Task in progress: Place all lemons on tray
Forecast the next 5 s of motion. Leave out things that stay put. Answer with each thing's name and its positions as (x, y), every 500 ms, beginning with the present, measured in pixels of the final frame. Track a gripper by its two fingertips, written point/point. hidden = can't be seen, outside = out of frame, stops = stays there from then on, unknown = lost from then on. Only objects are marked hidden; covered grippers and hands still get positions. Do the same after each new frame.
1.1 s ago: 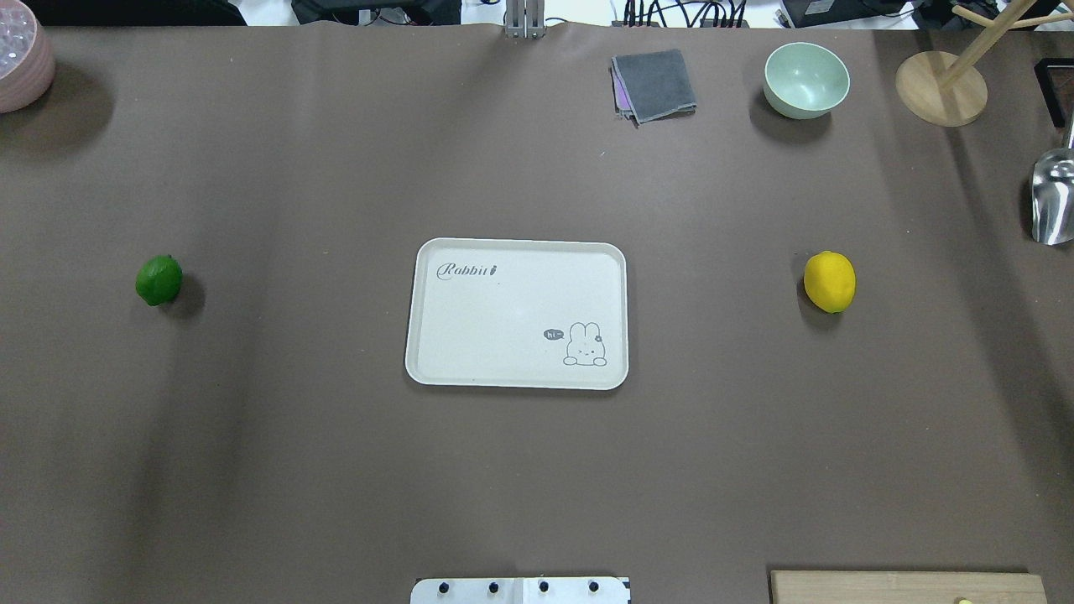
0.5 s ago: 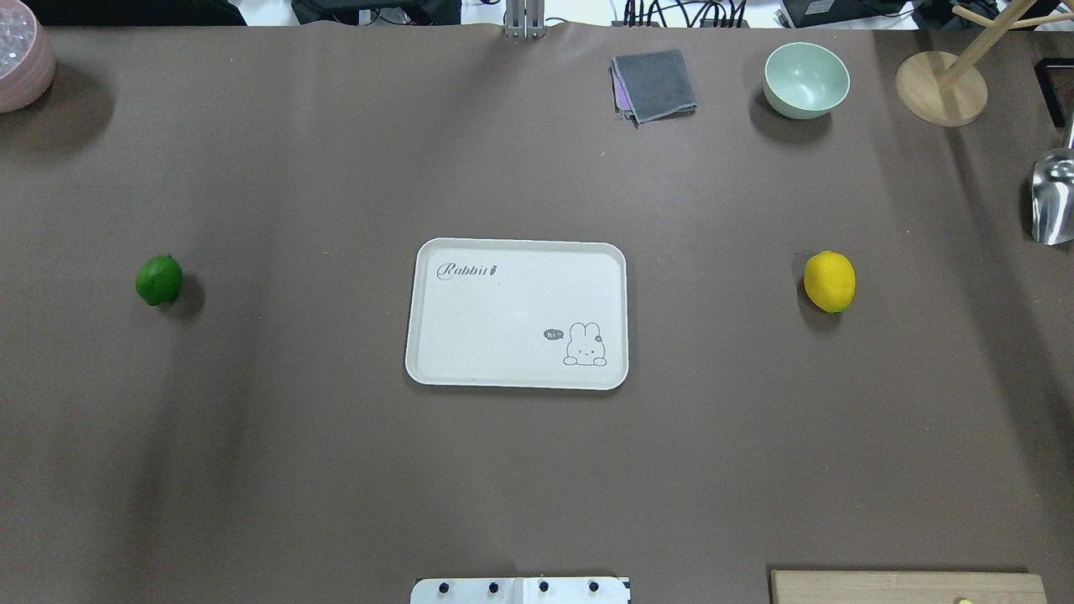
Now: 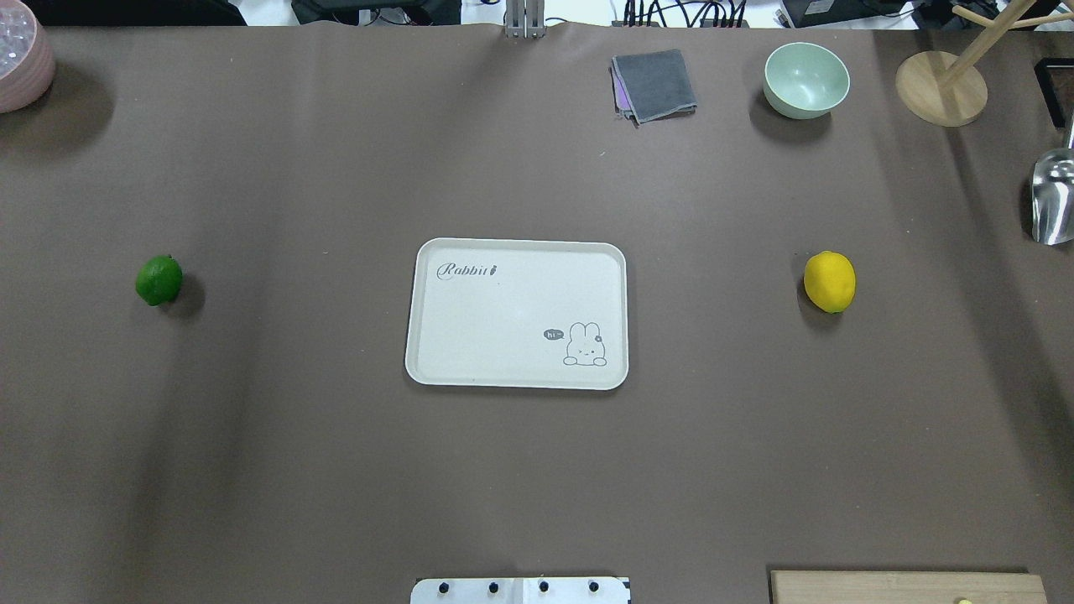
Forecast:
green lime-like lemon: (159, 280) (159, 280) (159, 280) (159, 280) (159, 280) (159, 280) (159, 280) (159, 280) (150, 275) (149, 235) (247, 223)
yellow lemon: (829, 282) (829, 282) (829, 282) (829, 282) (829, 282) (829, 282) (829, 282) (829, 282) (819, 277) (740, 244) (638, 252)
robot's left gripper: outside outside outside (14, 236)/(79, 240) (93, 264)/(151, 274) (124, 290)/(178, 302) (125, 291)/(178, 303) (131, 286)/(183, 298) (134, 278)/(169, 285) (130, 238)/(159, 240) (227, 225)/(255, 222)
robot's right gripper: outside outside (982, 238)/(1047, 238) (877, 257)/(938, 254) (833, 267)/(891, 260) (819, 265)/(874, 259) (809, 267)/(864, 260) (800, 271)/(847, 264) (796, 269)/(832, 264) (724, 231)/(761, 231) (616, 234)/(655, 238)

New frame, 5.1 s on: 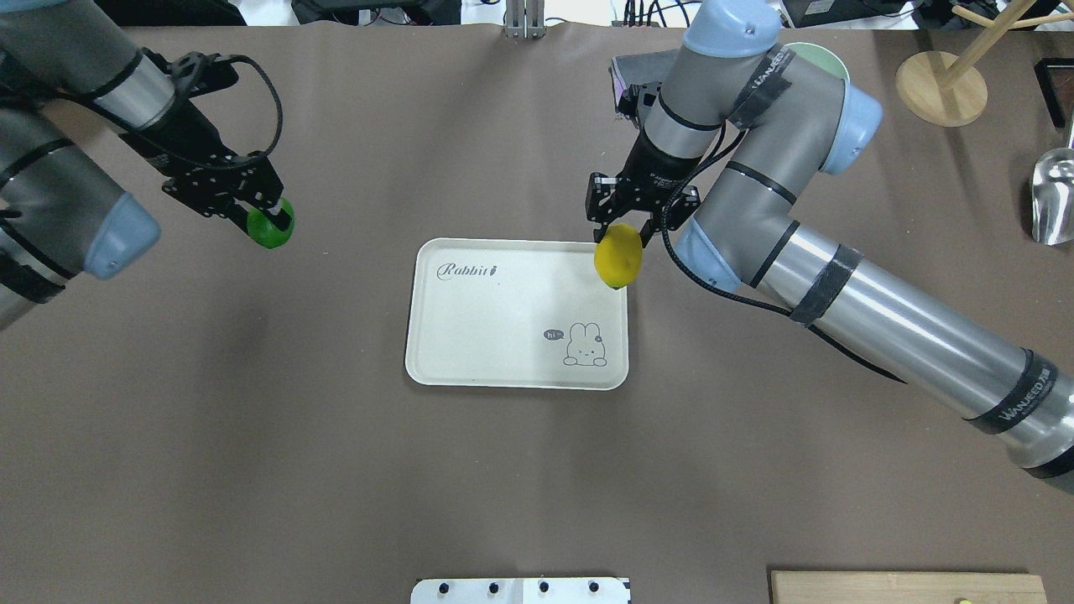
green lime-like lemon: (268, 221) (377, 255) (433, 281) (456, 295) (481, 305) (483, 304) (467, 301) (492, 309) stops
yellow lemon: (618, 255) (589, 287) stops
robot's left gripper: (256, 230)/(285, 227) (365, 262)/(394, 259) (421, 287)/(450, 286) (439, 298)/(467, 299) (428, 294)/(473, 297) (383, 251)/(437, 249) (251, 176)/(308, 170) (71, 126)/(141, 138) outside outside outside
robot's right gripper: (600, 240)/(639, 244) (568, 274)/(606, 276) (578, 279)/(618, 282) (584, 246)/(641, 252) (643, 195)/(699, 203) (749, 222)/(806, 233) (859, 250)/(913, 249) (977, 232)/(1033, 227) outside outside outside

